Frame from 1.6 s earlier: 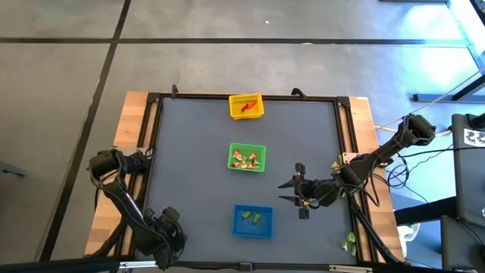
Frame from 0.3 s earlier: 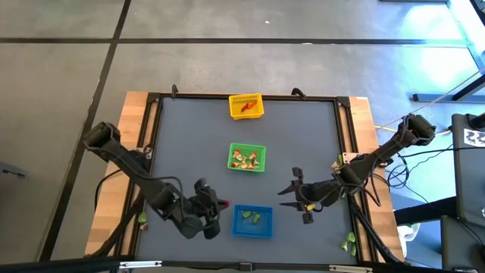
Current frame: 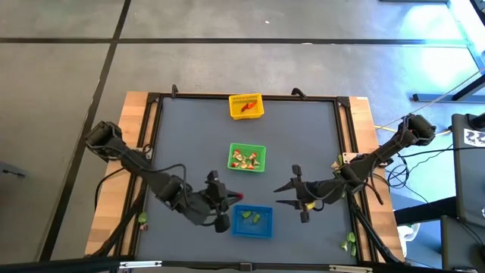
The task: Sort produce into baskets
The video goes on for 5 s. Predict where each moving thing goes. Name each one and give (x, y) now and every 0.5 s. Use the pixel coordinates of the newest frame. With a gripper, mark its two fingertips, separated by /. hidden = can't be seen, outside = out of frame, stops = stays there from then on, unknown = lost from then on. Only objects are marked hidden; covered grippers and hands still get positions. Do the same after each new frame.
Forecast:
red chili pepper: (240, 196) (247, 188) (252, 181) (252, 182) (252, 183) (249, 176) (248, 146) (250, 129) (251, 112) (252, 101) (251, 106)
robot's left gripper: (241, 196)/(241, 198) (252, 182)/(253, 184) (252, 180)/(253, 182) (253, 179)/(253, 181) (252, 177)/(254, 185) (228, 172)/(231, 181) (219, 170)/(223, 177) (219, 166)/(224, 173) stops
robot's right gripper: (275, 201)/(274, 192) (254, 192)/(253, 183) (249, 187)/(248, 179) (247, 185)/(247, 185) (247, 185)/(247, 184) (246, 177)/(246, 176) (246, 146)/(246, 145) (256, 110)/(256, 109) (255, 102)/(255, 101) (252, 105)/(253, 105) (252, 108)/(255, 105)

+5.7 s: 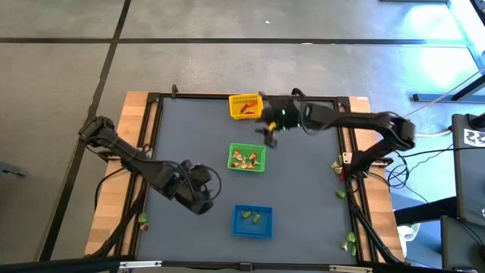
red apple piece: (144, 227) (144, 227) hidden hidden hidden hidden hidden hidden hidden (217, 183) (222, 178)
green vegetable piece: (142, 218) (142, 218) hidden hidden hidden hidden hidden hidden hidden (174, 218) (174, 218)
robot's left gripper: (206, 179)/(212, 190) (174, 206)/(177, 219) (154, 222)/(153, 236) (146, 222)/(143, 235) (146, 220)/(144, 233) (146, 224)/(145, 229) (155, 223)/(155, 227) (176, 210)/(177, 214) (194, 200)/(194, 205) (213, 186)/(215, 190) (228, 170)/(230, 174)
robot's right gripper: (254, 131)/(256, 122) (257, 175)/(255, 165) (259, 178)/(257, 167) (259, 178)/(257, 167) (258, 177)/(257, 167) (258, 174)/(258, 164) (258, 174)/(258, 164) (258, 174)/(258, 164) (256, 174)/(256, 163) (247, 183)/(247, 169) (233, 182)/(232, 170)

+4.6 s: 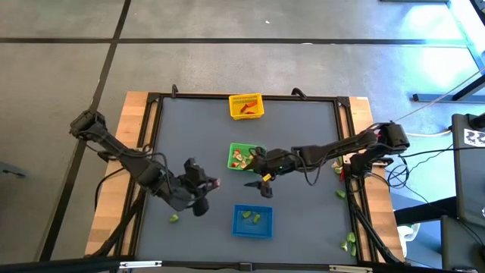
red apple piece: (217, 183) (223, 176) (229, 170) (233, 166) (244, 157) (253, 152) stops
robot's left gripper: (216, 182)/(218, 186) (230, 167)/(232, 172) (232, 166)/(234, 170) (230, 165)/(234, 175) (216, 165)/(220, 176) (212, 166)/(217, 176) (212, 166)/(217, 176) (212, 171)/(216, 181) (210, 188)/(212, 201) (184, 208)/(188, 220) (171, 217)/(175, 229)
robot's right gripper: (244, 185)/(243, 171) (232, 180)/(231, 171) (231, 174)/(231, 173) (232, 172)/(232, 171) (247, 152)/(247, 151) (255, 155)/(255, 155) (256, 159)/(256, 157) (251, 167)/(252, 158) (251, 180)/(250, 169) (253, 186)/(252, 174) (253, 186)/(252, 174)

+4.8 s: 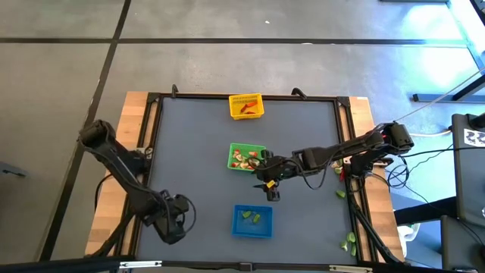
green vegetable piece: hidden hidden hidden (218, 219) hidden (239, 224) stops
robot's left gripper: (175, 214)/(180, 226) (171, 214)/(174, 224) (175, 218)/(176, 220) (206, 219)/(207, 222) (240, 217)/(240, 221) (244, 211)/(244, 220) (244, 210)/(243, 221) (242, 209)/(241, 220) (242, 208)/(242, 219) (243, 208)/(242, 218) (230, 200)/(230, 211)
robot's right gripper: (253, 186)/(252, 174) (253, 186)/(252, 174) (255, 192)/(254, 180) (277, 204)/(275, 191) (300, 221)/(298, 208) (316, 233)/(314, 219) (344, 246)/(340, 233) (345, 248)/(341, 235) (345, 247)/(343, 242) (340, 240)/(339, 239) (308, 204)/(308, 203)

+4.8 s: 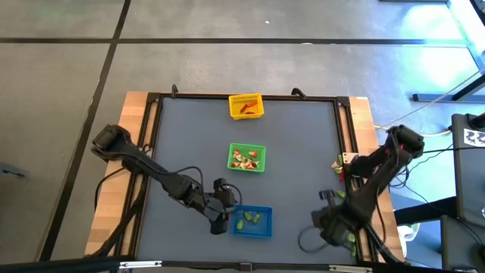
robot's left gripper: (238, 204)/(238, 215) (221, 189)/(221, 200) (221, 176)/(222, 185) (224, 165)/(226, 174) stops
robot's right gripper: (323, 219)/(323, 219) (284, 184)/(284, 184) (258, 156)/(258, 156) (254, 157)/(254, 156) (253, 155)/(254, 154) (270, 160)/(273, 152) (315, 163)/(319, 155) (329, 176)/(332, 169) (335, 174)/(336, 169) (339, 174)/(339, 173) (328, 171)/(328, 171)

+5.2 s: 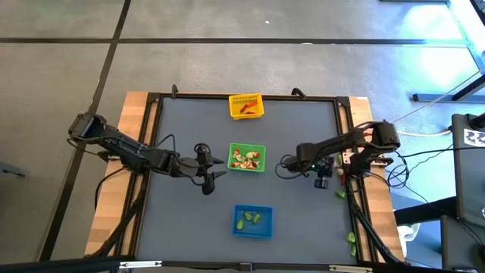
pale green fruit piece: (339, 171) (339, 171) (339, 171) hidden hidden hidden hidden (244, 164) stops
robot's left gripper: (224, 163)/(226, 172) (224, 163)/(226, 172) (224, 163)/(226, 172) (224, 163)/(226, 172) (217, 160)/(219, 170) (209, 157)/(211, 166) stops
robot's right gripper: (332, 172)/(332, 169) (340, 179)/(341, 167) (340, 175)/(340, 171) (338, 174)/(338, 173) (318, 171)/(319, 170) (284, 167)/(284, 166) (254, 159)/(254, 158) (251, 163)/(252, 157) (277, 161)/(278, 151) (311, 163)/(313, 153) (331, 169)/(331, 159)

